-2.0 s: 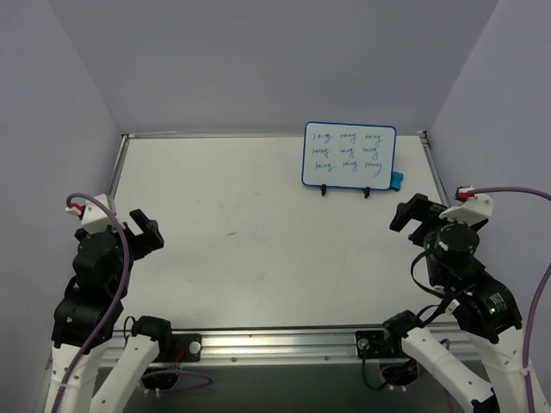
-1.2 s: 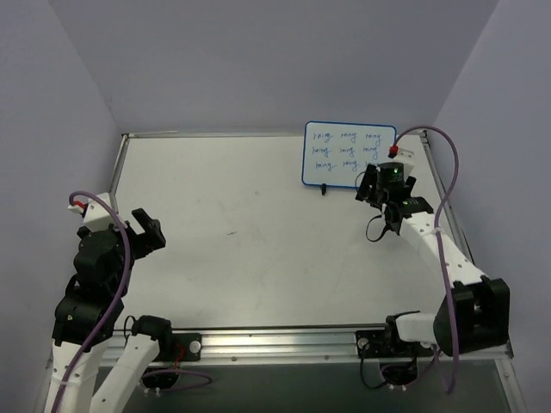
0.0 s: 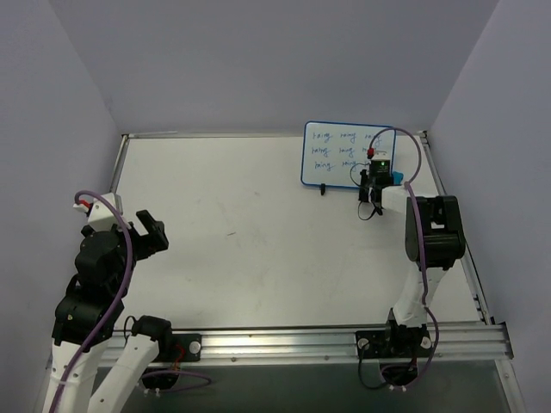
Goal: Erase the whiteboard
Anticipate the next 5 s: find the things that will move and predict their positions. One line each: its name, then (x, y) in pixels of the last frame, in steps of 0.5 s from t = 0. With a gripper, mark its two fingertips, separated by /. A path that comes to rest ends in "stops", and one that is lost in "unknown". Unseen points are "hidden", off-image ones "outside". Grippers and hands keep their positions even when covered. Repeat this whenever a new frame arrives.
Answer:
blue-framed whiteboard: (348, 156) (342, 155) (309, 163) (275, 191) (281, 195) (282, 195) (282, 195) (282, 195) (282, 195) (282, 194) (280, 189)
wire stand with black feet: (345, 173) (338, 171) (305, 180) (276, 209) (281, 213) stops
robot's left gripper: (128, 231)/(162, 223) (129, 231)/(163, 223) (129, 231)/(163, 223) (138, 229)/(170, 221) (198, 188)/(221, 180) (224, 159)/(237, 157) (238, 164)/(243, 165) (245, 173)/(244, 169) (245, 171)/(244, 170) (245, 171)/(245, 171) (244, 165)/(244, 165)
robot's right gripper: (363, 194)/(366, 195) (357, 195)/(358, 195) (325, 202)/(327, 202) (298, 228)/(300, 228) (294, 228)/(316, 228) (317, 216)/(346, 214) (332, 221)/(363, 218) stops

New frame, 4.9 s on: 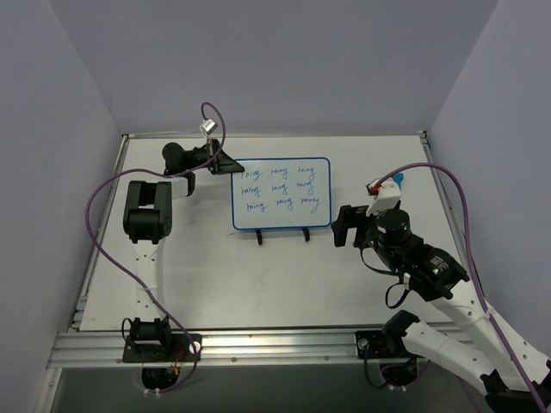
blue-framed whiteboard: (281, 194) (276, 159) (206, 117) (187, 179) (179, 197) (182, 202) (183, 204) stops
robot's left gripper: (245, 167)/(245, 167) (234, 139)/(234, 139) (162, 109)/(163, 109) (149, 179)/(149, 178) (143, 194)/(144, 193) (149, 197)/(149, 196) (150, 198)/(150, 197) stops
robot's right gripper: (333, 224)/(363, 220) (338, 219)/(368, 217) (388, 166)/(412, 178) (402, 167)/(425, 178) (390, 176)/(409, 183) (385, 174)/(401, 180) (387, 174)/(397, 178) stops

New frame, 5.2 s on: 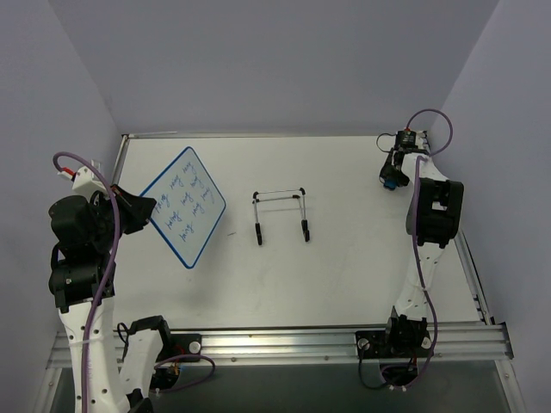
blue-framed whiteboard: (184, 206) (185, 207) (186, 207) (187, 207) (196, 206) (209, 208) (231, 217) (233, 218) (230, 216) (227, 214) (223, 211)
small blue eraser: (391, 181) (391, 181) (391, 181) (388, 178) (335, 172) (282, 178) (236, 218) (203, 235) (199, 229) (201, 219) (194, 220)
robot's left gripper: (152, 200)/(153, 200) (153, 200)/(154, 200) (154, 200)/(155, 200) (155, 201)/(156, 200) (155, 199)/(156, 199) (169, 200)/(170, 200) (187, 208)/(187, 208) (186, 210)/(187, 210) (185, 211)/(186, 211) (183, 210)/(183, 210) (180, 210)/(180, 210)
robot's right gripper: (387, 178)/(395, 181) (387, 177)/(395, 181) (387, 178)/(394, 180) (386, 176)/(391, 178) (364, 139)/(369, 140) (279, 179)/(285, 177) (232, 224)/(237, 219) (201, 239)/(208, 234) (195, 234)/(201, 229) (197, 221)/(204, 217) (189, 227)/(196, 223)

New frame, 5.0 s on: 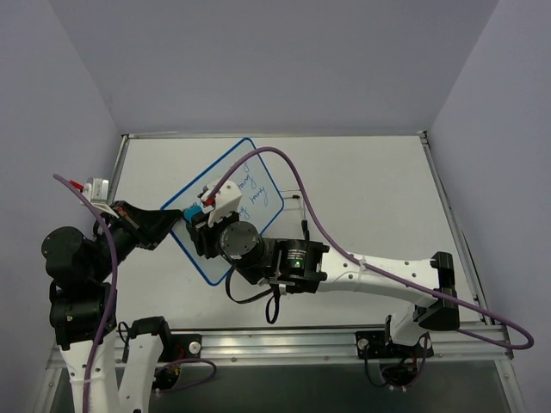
blue-framed whiteboard: (223, 211) (219, 207) (215, 201) (223, 197) (228, 204) (232, 204) (234, 202) (234, 202) (234, 200) (236, 203) (236, 205)
small blue eraser: (194, 220) (189, 223) (184, 220) (201, 180) (200, 180) (203, 182) (219, 170) (246, 154) (228, 169) (265, 142) (263, 149)
robot's left gripper: (180, 209)/(180, 209) (176, 208)/(177, 208) (173, 203)/(173, 203) (178, 200)/(179, 200) (182, 204)/(182, 204) (184, 204)/(185, 204) (188, 203)/(188, 203) stops
robot's right gripper: (188, 227)/(195, 223) (182, 230)/(189, 226) (179, 224)/(186, 220) (198, 180)/(205, 178) (199, 184)/(206, 181) (189, 199)/(196, 195) (222, 168)/(229, 166) (240, 161)/(246, 158) (225, 175)/(231, 171) (274, 135)/(279, 133) (244, 168)/(250, 165)

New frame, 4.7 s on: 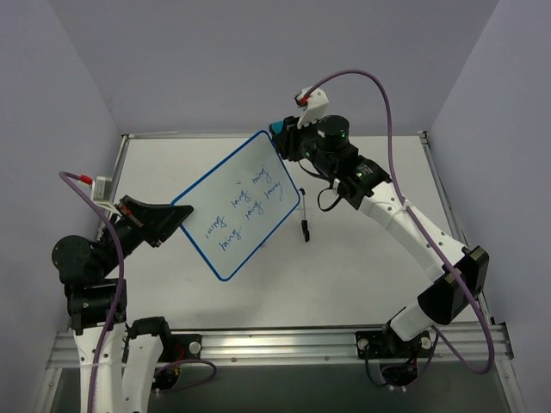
blue-framed whiteboard: (237, 206) (236, 204) (236, 203) (235, 201) (233, 195) (229, 192) (229, 188) (226, 186) (222, 188) (226, 201) (230, 209)
small blue eraser: (278, 135) (250, 160) (262, 160) (234, 188) (246, 173) (260, 190) (273, 183) (287, 178) (288, 179) (281, 181) (271, 187)
robot's left gripper: (191, 206)/(192, 206) (190, 202)/(190, 202) (189, 200)/(189, 200) (189, 198)/(189, 198) (188, 193)/(188, 193) (186, 192)/(187, 192) (185, 189)/(185, 189) (184, 189)/(184, 189) (180, 188)/(181, 188) (177, 193)/(178, 193) (182, 196)/(182, 196)
robot's right gripper: (273, 138)/(278, 136) (242, 171)/(248, 168) (256, 164)/(261, 161) (234, 189)/(240, 185) (238, 181)/(243, 177) (261, 189)/(267, 186) (243, 199)/(248, 196) (290, 176)/(296, 175) (285, 180)/(291, 178) (282, 181)/(288, 179) (261, 189)/(267, 186)

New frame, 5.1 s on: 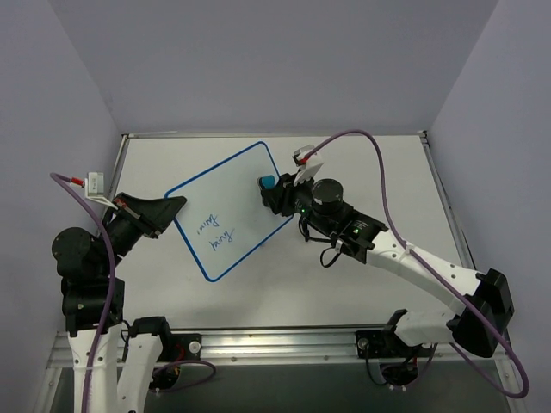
blue-framed whiteboard: (231, 211) (232, 216) (229, 210) (229, 209) (227, 215) (227, 218) (225, 217) (223, 218) (221, 219) (222, 214) (222, 206)
small blue eraser: (268, 189) (281, 206) (252, 214) (198, 239) (228, 196) (190, 224) (190, 215) (189, 212) (189, 216) (187, 218) (193, 203)
robot's right gripper: (264, 191)/(269, 189) (276, 207)/(281, 206) (247, 217)/(252, 214) (193, 242)/(198, 237) (226, 198)/(232, 196) (185, 229)/(191, 225) (199, 209)/(206, 206) (188, 216)/(195, 213) (187, 221)/(194, 218) (184, 224)/(190, 220) (188, 209)/(195, 206)

